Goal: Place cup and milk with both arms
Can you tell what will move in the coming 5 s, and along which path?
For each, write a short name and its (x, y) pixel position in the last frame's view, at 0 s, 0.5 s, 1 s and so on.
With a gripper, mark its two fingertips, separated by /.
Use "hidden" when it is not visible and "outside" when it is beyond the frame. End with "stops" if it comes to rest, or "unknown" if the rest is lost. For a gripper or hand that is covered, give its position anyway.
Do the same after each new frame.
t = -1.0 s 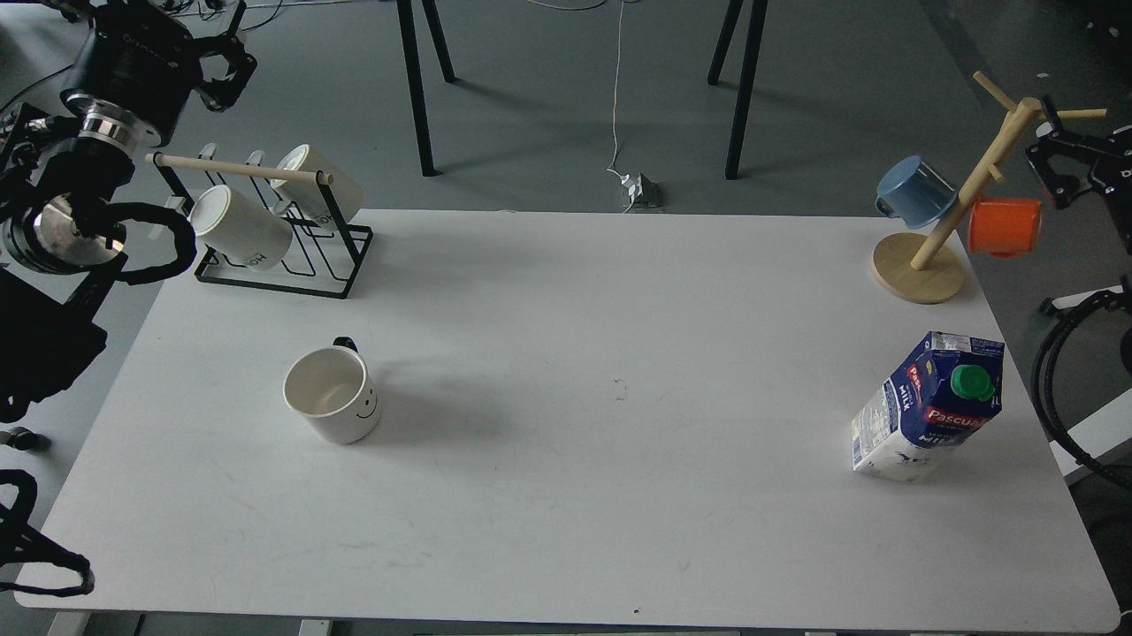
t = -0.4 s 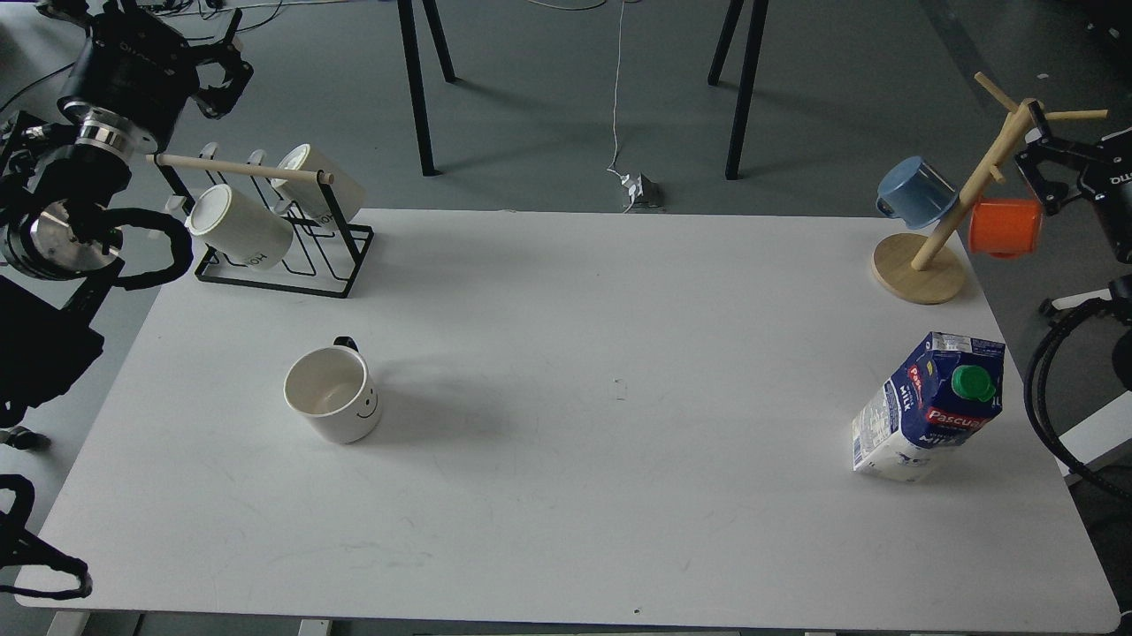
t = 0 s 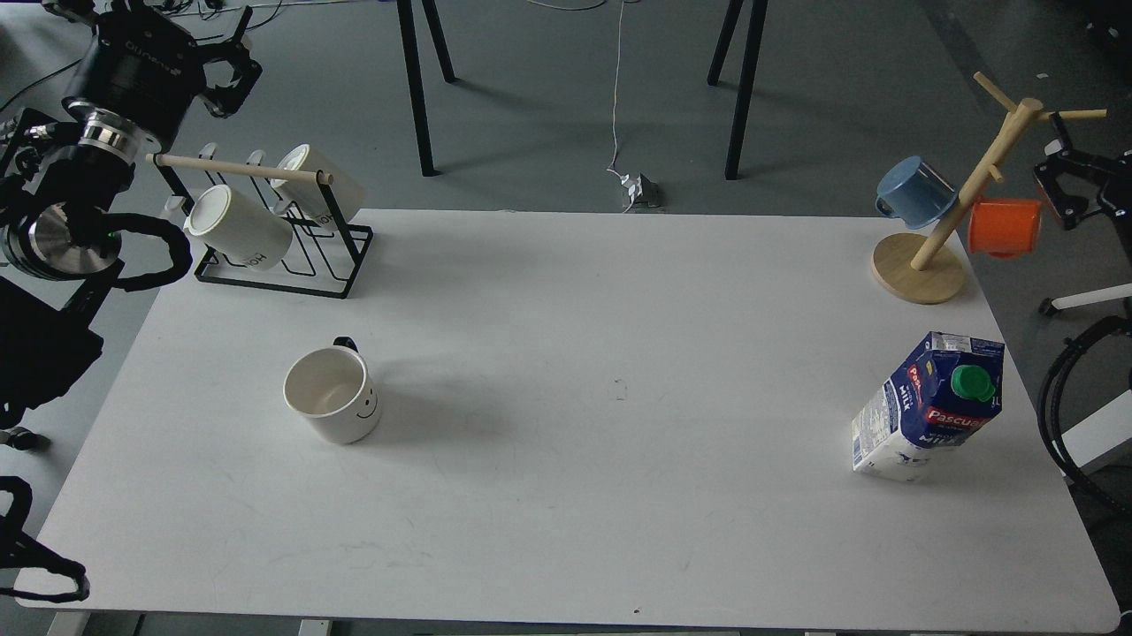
white mug with black handle: (333, 392) (333, 392) (333, 392) (333, 392) (333, 399) (385, 367) (561, 370) (648, 428) stops
robot's left gripper: outside/(257, 19) (239, 77)/(252, 150) (291, 269)/(243, 277) (314, 361)/(271, 341) (306, 370)/(299, 366) (349, 333)/(347, 331) (560, 332)/(558, 329) (639, 397)/(629, 385) (640, 402)/(607, 368) (583, 106)/(542, 140) outside/(330, 69)
robot's right gripper: outside/(1060, 115) outside/(1080, 133) outside/(1078, 132) outside/(1082, 132) outside/(1081, 135) outside/(1083, 137) outside/(1102, 131) outside/(1092, 138) outside/(1092, 148) outside/(1099, 230) outside/(1041, 477)

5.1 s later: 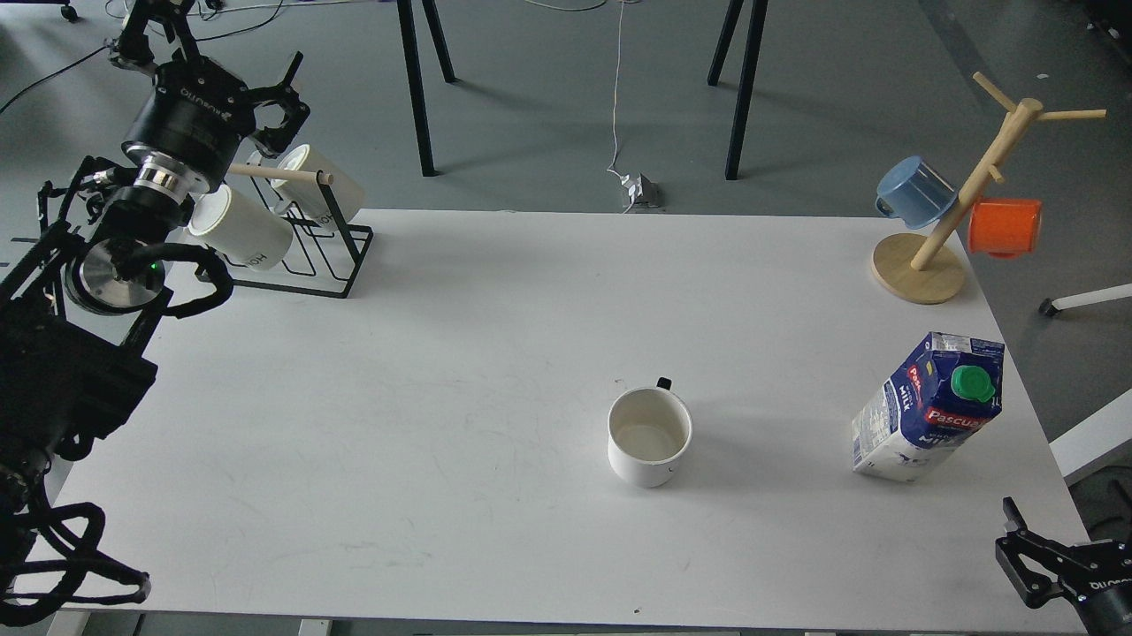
blue and white milk carton: (927, 406) (927, 406) (927, 406) (923, 406) (885, 405) (771, 399) (741, 399) (733, 393) stops
robot's left gripper: outside/(301, 62) (195, 27)/(283, 87) (173, 27)/(263, 87) (158, 22)/(249, 83) (159, 23)/(249, 86) (153, 24)/(242, 87) (152, 26)/(241, 89) (151, 25)/(240, 88) (151, 25)/(241, 88) (129, 16)/(222, 79) (113, 13)/(211, 72)
robot's right gripper: (1094, 492)/(999, 505) (977, 476)/(891, 490) (981, 434)/(895, 447) (965, 389)/(899, 400) (917, 386)/(869, 394) (791, 375)/(744, 391) (756, 380)/(700, 402) (764, 385)/(693, 413) (777, 426)/(703, 453) (985, 390)/(895, 421) outside/(1120, 59)

